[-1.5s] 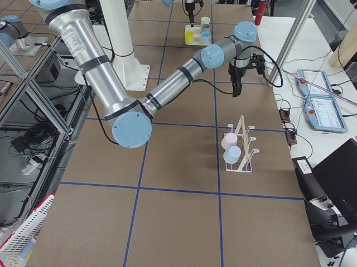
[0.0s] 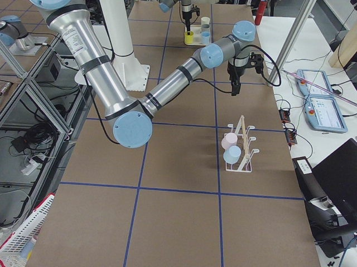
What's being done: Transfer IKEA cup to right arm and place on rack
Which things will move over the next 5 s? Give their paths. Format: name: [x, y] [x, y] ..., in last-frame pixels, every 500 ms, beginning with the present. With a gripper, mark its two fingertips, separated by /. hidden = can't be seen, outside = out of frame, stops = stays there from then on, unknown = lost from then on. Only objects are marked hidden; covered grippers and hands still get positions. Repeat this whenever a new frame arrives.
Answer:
yellow cup: [189, 37] [192, 30] [194, 22] [197, 14] [201, 15] [206, 16] [210, 18] [205, 19] [198, 20] [190, 19] [184, 22]
robot's left gripper: [187, 30]/[188, 35] [188, 33]/[188, 34] [188, 25]/[188, 25] [194, 12]/[194, 12] [207, 2]/[207, 2] [214, 5]/[214, 5] [208, 18]/[208, 18] [202, 25]/[202, 25] [193, 25]/[194, 24] [186, 24]/[187, 24] [181, 24]/[181, 24]
robot's right gripper: [231, 81]/[233, 95] [231, 81]/[233, 95] [230, 79]/[233, 94] [230, 82]/[232, 95] [225, 81]/[227, 94] [223, 81]/[222, 95] [218, 74]/[215, 91] [209, 74]/[206, 90] [199, 64]/[197, 79] [189, 50]/[188, 65] [190, 35]/[188, 49]

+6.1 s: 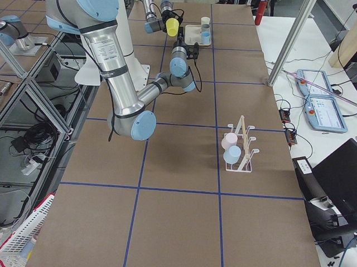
robot's left gripper: [169, 32]/[169, 31] [170, 33]/[170, 33] [170, 35]/[171, 34] [171, 35]/[171, 34] [171, 35]/[171, 34] [171, 35]/[171, 34] [171, 35]/[171, 35] [171, 36]/[171, 35] [171, 37]/[171, 37] stops

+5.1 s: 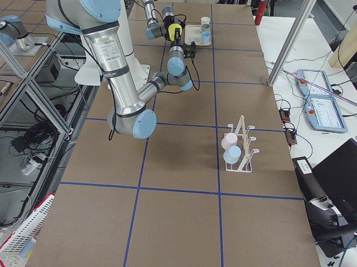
yellow cup: [175, 32] [179, 35] [183, 38] hidden hidden hidden hidden [225, 83] [225, 87] [225, 93] [221, 98]
robot's left gripper: [170, 40]/[173, 34] [171, 41]/[177, 28] [178, 38]/[183, 25] [184, 39]/[189, 26] [185, 43]/[190, 31] [194, 41]/[196, 31] [198, 32]/[199, 27] [206, 26]/[206, 25] [208, 23]/[208, 23] [210, 21]/[210, 22] [213, 17]/[212, 20]
robot's right gripper: [178, 29]/[178, 39] [178, 30]/[178, 40] [185, 34]/[185, 45] [201, 41]/[201, 52] [212, 47]/[212, 59] [220, 55]/[218, 67] [221, 65]/[220, 77] [224, 75]/[222, 87] [234, 80]/[233, 92] [234, 86]/[235, 97] [221, 91]/[222, 100]

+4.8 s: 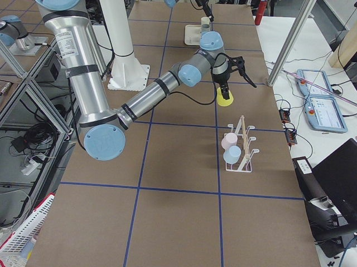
yellow cup: [225, 97] [217, 100] [209, 103] [216, 107] [222, 111] [227, 114] [232, 117] [231, 117] [231, 117] [231, 117] [234, 117]
robot's left gripper: [212, 19]/[212, 21] [213, 15]/[212, 20] [214, 8]/[213, 14] stops
robot's right gripper: [226, 88]/[228, 98] [215, 93]/[217, 103] [212, 95]/[214, 104] [220, 100]/[222, 108] [226, 106]/[229, 115] [233, 111]/[236, 120] [236, 111]/[238, 120] [234, 110]/[237, 119] [234, 110]/[237, 119] [234, 110]/[237, 119] [237, 110]/[240, 118]

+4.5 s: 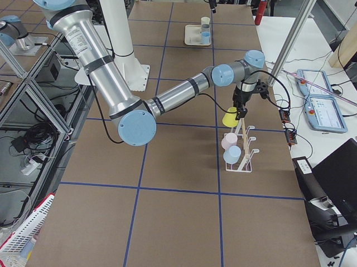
yellow cup: [231, 117] [234, 117] [234, 118] [234, 118] [232, 120] [230, 122] [230, 123] [229, 125] [228, 130] stops
robot's right gripper: [234, 110]/[237, 119] [237, 110]/[240, 118] [237, 110]/[240, 119] [237, 111]/[240, 120] [236, 113]/[239, 122] [233, 115]/[236, 124] [233, 117]/[236, 125] [233, 116]/[236, 126] [234, 113]/[239, 126] [236, 105]/[240, 118] [234, 90]/[238, 103]

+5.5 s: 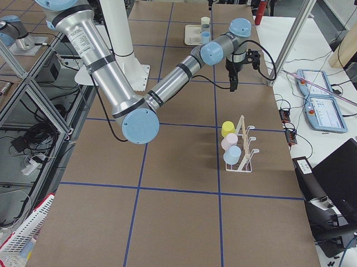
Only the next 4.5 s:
robot's left gripper: [210, 4]/[209, 10] [211, 7]/[210, 11] [210, 9]/[209, 14] [208, 10]/[208, 14] [207, 12]/[206, 17] [205, 15]/[205, 20] [204, 18]/[204, 21] [204, 19]/[204, 19] [209, 9]/[209, 9] [216, 0]/[216, 0]
robot's right gripper: [229, 75]/[231, 89] [223, 65]/[223, 79] [220, 61]/[220, 75] [220, 60]/[220, 74] [220, 61]/[220, 74] [219, 60]/[219, 74] stops

